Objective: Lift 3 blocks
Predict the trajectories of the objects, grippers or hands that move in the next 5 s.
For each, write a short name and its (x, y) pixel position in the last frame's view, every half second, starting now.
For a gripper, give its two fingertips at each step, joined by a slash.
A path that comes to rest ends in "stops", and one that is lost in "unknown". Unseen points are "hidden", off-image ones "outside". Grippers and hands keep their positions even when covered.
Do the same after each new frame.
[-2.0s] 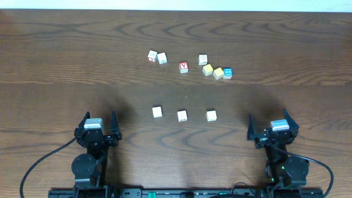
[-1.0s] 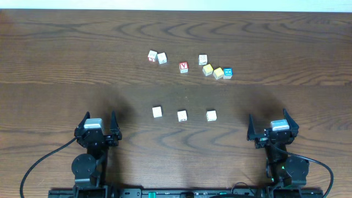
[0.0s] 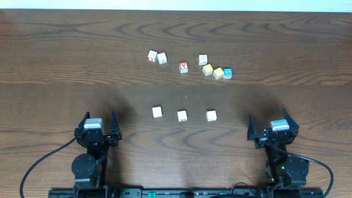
robot's left gripper: (90, 113)/(113, 112) (127, 114)/(147, 133) (125, 116)/(146, 140) (134, 73)/(147, 88) (114, 92)/(134, 91) (122, 110)/(142, 105) (132, 111)/(151, 106) (141, 103)/(158, 100) (129, 101)/(150, 96) (67, 107)/(89, 91) (64, 108)/(85, 91)
robot's right gripper: (250, 115)/(282, 110) (251, 115)/(282, 110) (251, 115)/(282, 110) (251, 115)/(282, 110) (251, 115)/(282, 110) (251, 115)/(282, 110) (251, 115)/(282, 110) (251, 115)/(282, 110) (251, 115)/(282, 110) (251, 114)/(282, 110) (234, 143)/(264, 117)

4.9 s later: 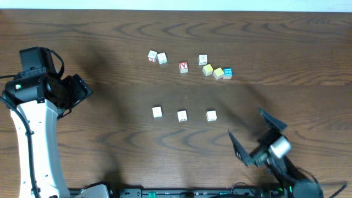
white wooden block: (211, 115) (211, 115) (211, 115) (211, 115) (211, 115) (211, 115) hidden hidden (224, 113) (227, 111) hidden
robot's right gripper: (230, 132)/(257, 109) (268, 141)/(312, 115) (232, 85)/(253, 65) (207, 105)/(236, 102) (201, 108)/(220, 104) (203, 115)/(218, 112) (207, 118)/(220, 115) (209, 116)/(215, 115) (221, 113)/(227, 113) (224, 111)/(230, 112) (223, 114)/(235, 115)

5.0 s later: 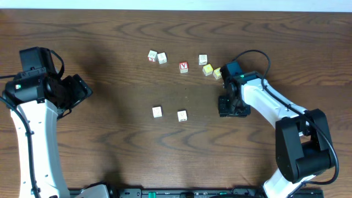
white wooden block: (182, 115) (182, 115) (182, 115) hidden hidden hidden hidden hidden (208, 111) (211, 110) (213, 110)
robot's right gripper: (223, 114)/(235, 115) (199, 90)/(215, 89) (178, 107)/(194, 105) (176, 112)/(190, 110) (177, 113)/(188, 111) (178, 114)/(188, 112) (180, 115)/(188, 113) (181, 115)/(187, 114) (203, 110)/(209, 110) (209, 108)/(215, 108) (213, 108)/(219, 108)

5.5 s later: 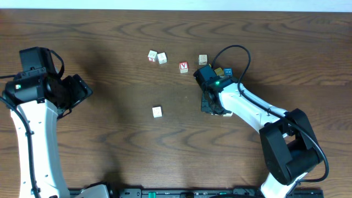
robot's right gripper: (213, 107)/(219, 108) (213, 108)/(219, 109) (213, 108)/(220, 108) (213, 108)/(221, 109) (213, 109)/(222, 109) (209, 101)/(219, 101) (170, 95)/(184, 94) (149, 107)/(166, 102) (149, 111)/(162, 107) (151, 112)/(162, 109) (155, 112)/(163, 109)

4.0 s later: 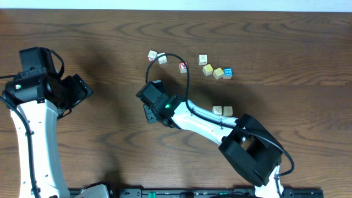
white wooden block: hidden hidden hidden hidden (198, 107) (206, 107) (205, 110) stops
robot's right gripper: (149, 111)/(162, 107) (151, 112)/(162, 109) (155, 112)/(163, 109) (164, 110)/(170, 108) (191, 107)/(198, 107) (203, 106)/(210, 107) (202, 111)/(210, 111) stops

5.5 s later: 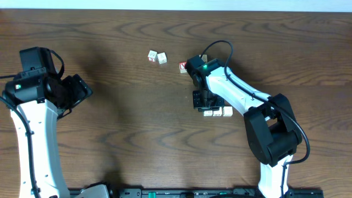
robot's right gripper: (205, 110)/(211, 110) (204, 110)/(210, 110) (203, 110)/(211, 110) (203, 111)/(211, 110) (204, 110)/(212, 110) (205, 110)/(213, 110) (205, 109)/(214, 109) (204, 109)/(214, 109) (202, 110)/(213, 110) (202, 110)/(213, 109) (207, 100)/(215, 100)

